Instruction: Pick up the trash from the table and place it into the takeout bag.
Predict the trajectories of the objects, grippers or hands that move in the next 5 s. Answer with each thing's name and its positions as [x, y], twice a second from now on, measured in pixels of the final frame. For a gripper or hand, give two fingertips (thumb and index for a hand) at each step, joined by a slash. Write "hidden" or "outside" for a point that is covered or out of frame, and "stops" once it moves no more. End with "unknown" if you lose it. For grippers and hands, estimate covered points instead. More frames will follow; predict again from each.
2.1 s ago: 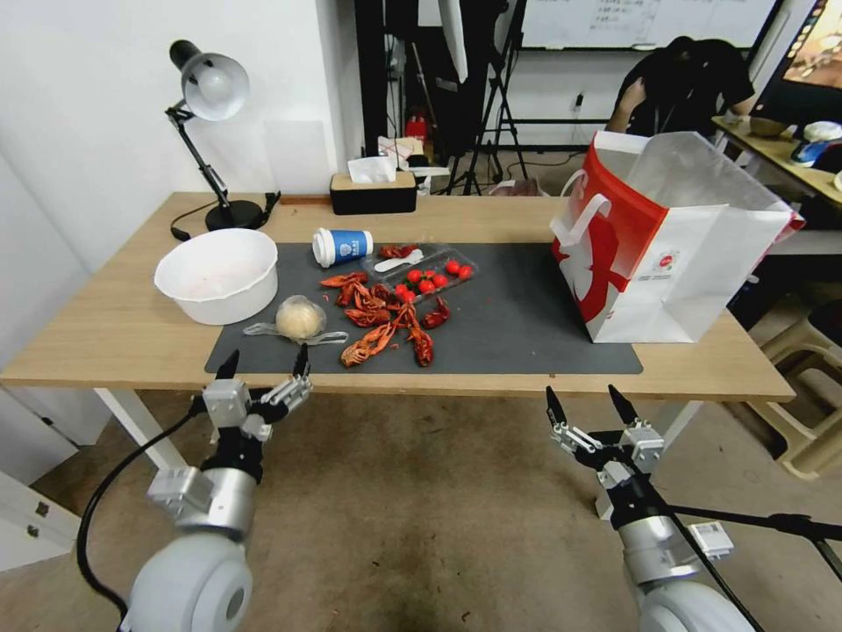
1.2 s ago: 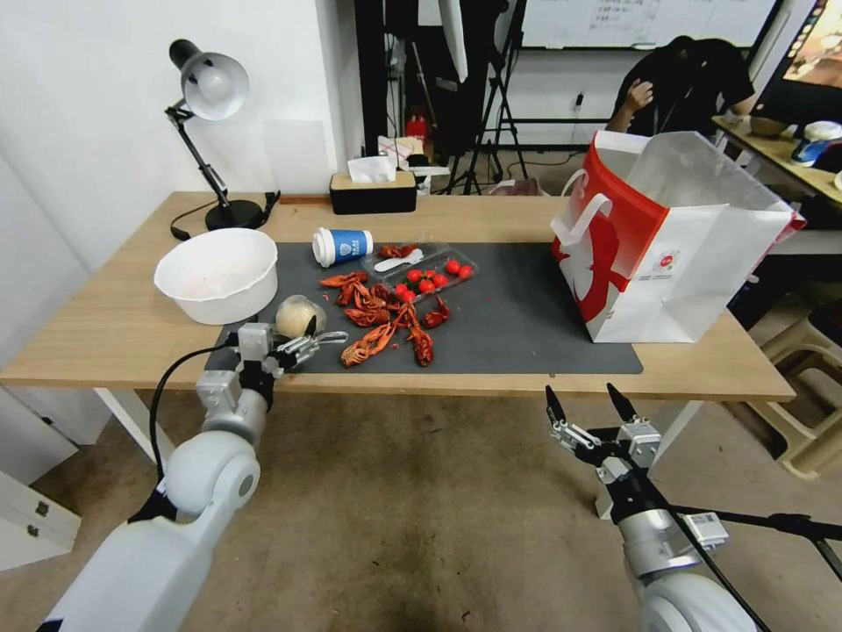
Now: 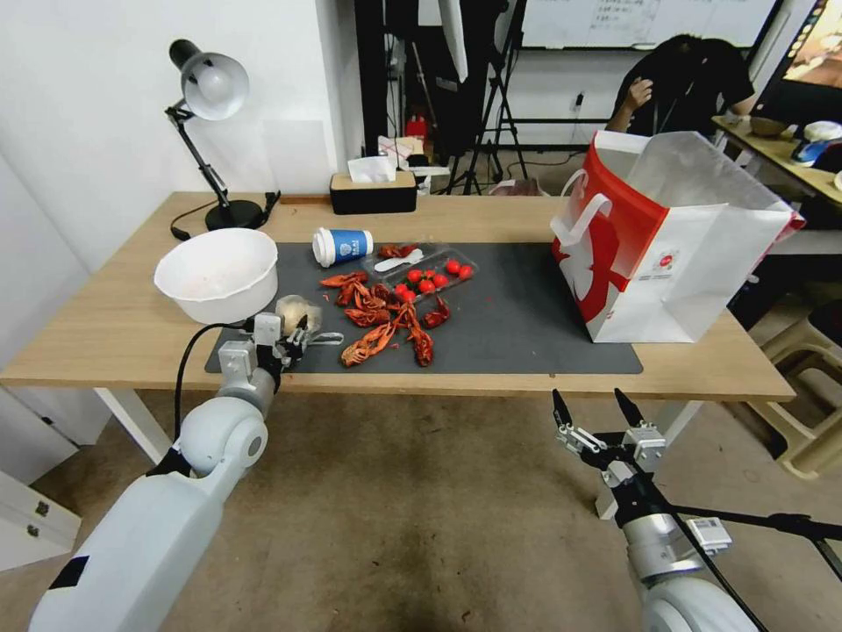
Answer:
bun in clear plastic bag: [297, 319] [301, 315] [337, 280] [382, 236] [441, 191] [549, 147] [624, 127] [635, 119] [640, 133] [642, 152] hidden
robot's left gripper: [282, 318]/[310, 319] [299, 313]/[302, 313] [323, 260]/[326, 260] [362, 211]/[364, 212] [442, 190]/[445, 191] [552, 136]/[555, 138] [634, 121]/[637, 123] [662, 109]/[665, 111] [641, 120]/[643, 122] [652, 149]/[653, 152] [638, 169]/[639, 177]

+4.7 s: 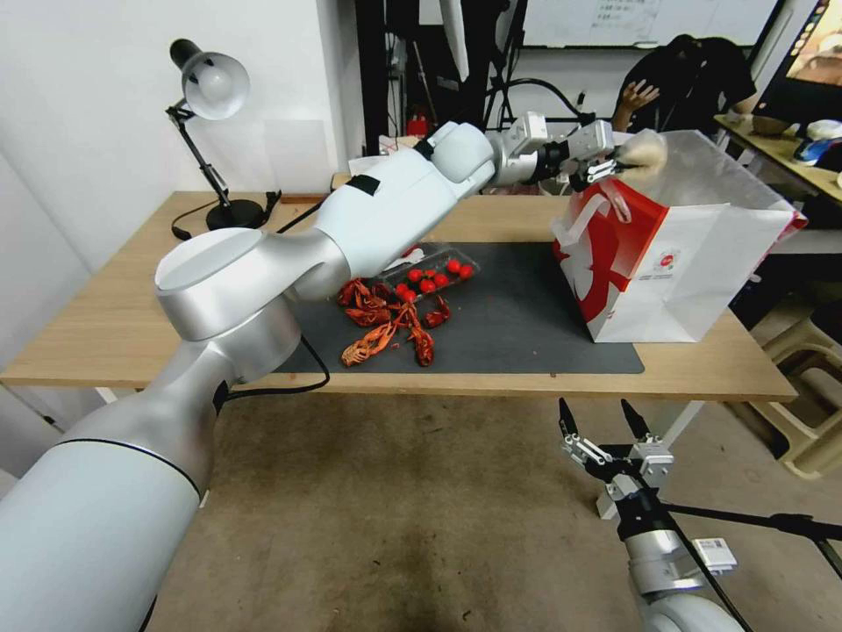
human hand on the left: [633, 84]/[646, 82] [639, 89]/[651, 90] [649, 97]/[667, 100] [633, 88]/[641, 87] [639, 90]/[651, 93] [646, 99]/[660, 108] outside outside outside outside outside
robot's left gripper: [644, 157]/[645, 160] [640, 159]/[641, 180] [637, 127]/[641, 183] [635, 92]/[651, 158] [571, 119]/[629, 149] [488, 145]/[548, 163] [432, 185]/[490, 198] [382, 230]/[437, 241] [322, 268]/[379, 273] [277, 334]/[337, 337] [258, 358]/[320, 358]

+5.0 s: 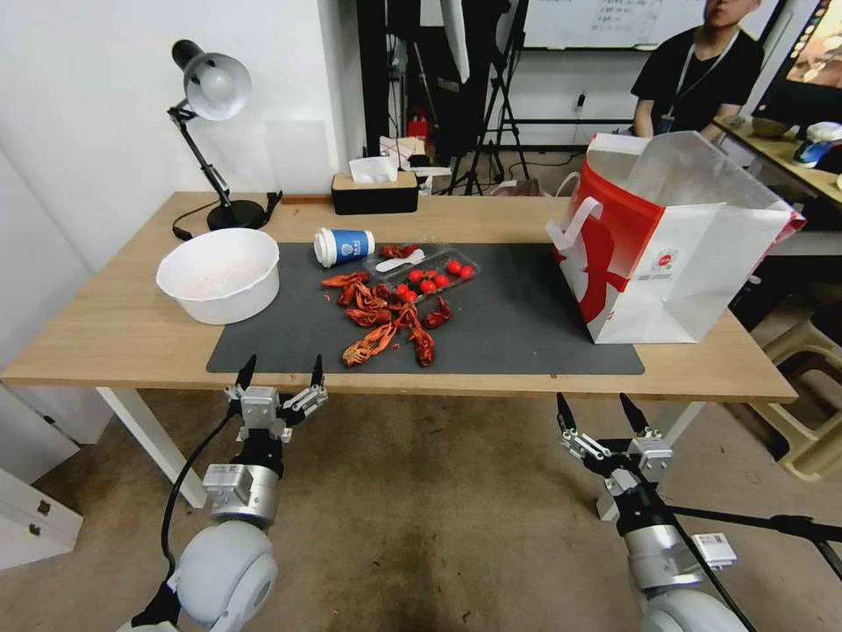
robot's left gripper: [258, 358]/[320, 358] [257, 376]/[320, 376] [251, 359]/[313, 361] [273, 299]/[330, 312] [296, 231]/[343, 258] [332, 196]/[361, 238] [344, 194]/[362, 238] [350, 189]/[357, 234] [340, 206]/[345, 249] [331, 213]/[338, 254] [327, 218]/[335, 258]

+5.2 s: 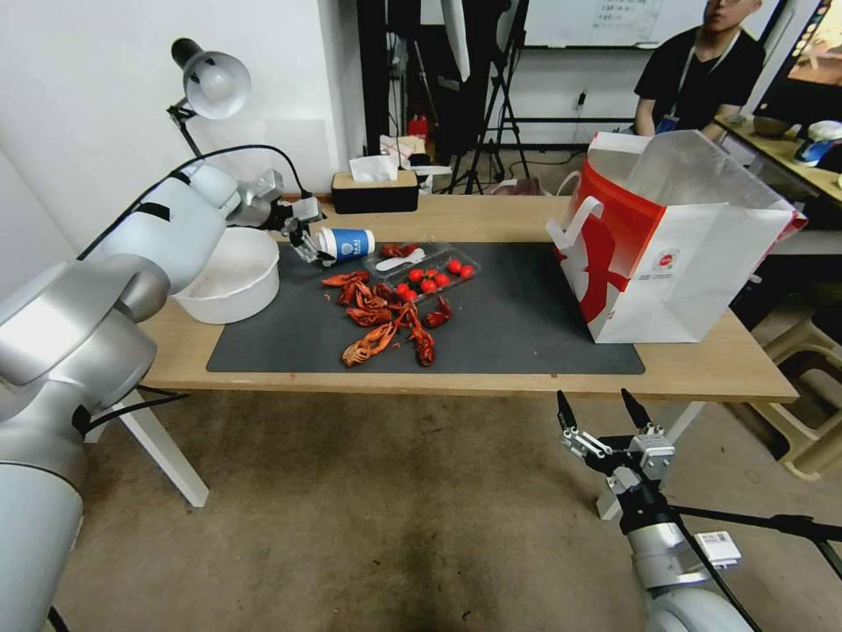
blue paper cup with white lid: [342, 246] [342, 246] [342, 246] [343, 245] [348, 240] [376, 214] [433, 167] [578, 111] [654, 95] [659, 117] [663, 134]
robot's left gripper: [325, 218]/[333, 258] [322, 226]/[331, 265] [323, 227]/[332, 266] [316, 228]/[328, 266] [323, 234]/[332, 259] [336, 210]/[345, 236] [408, 160]/[417, 190] [531, 110]/[539, 145] [615, 87]/[625, 126] [614, 105]/[624, 144] [626, 126]/[630, 168]

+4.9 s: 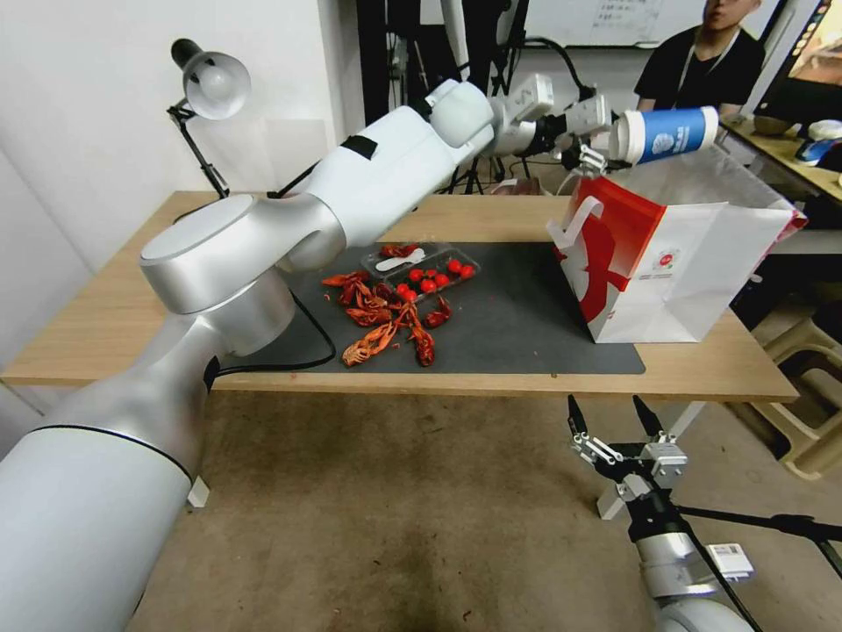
robot's left gripper: [626, 121]/[632, 162] [622, 113]/[626, 175] [624, 89]/[634, 155] [602, 71]/[654, 110] [477, 95]/[537, 112] [408, 148]/[467, 160] [377, 184]/[435, 194] [342, 228]/[399, 236] [271, 276]/[334, 277] [256, 336]/[320, 335] [254, 385]/[318, 384]

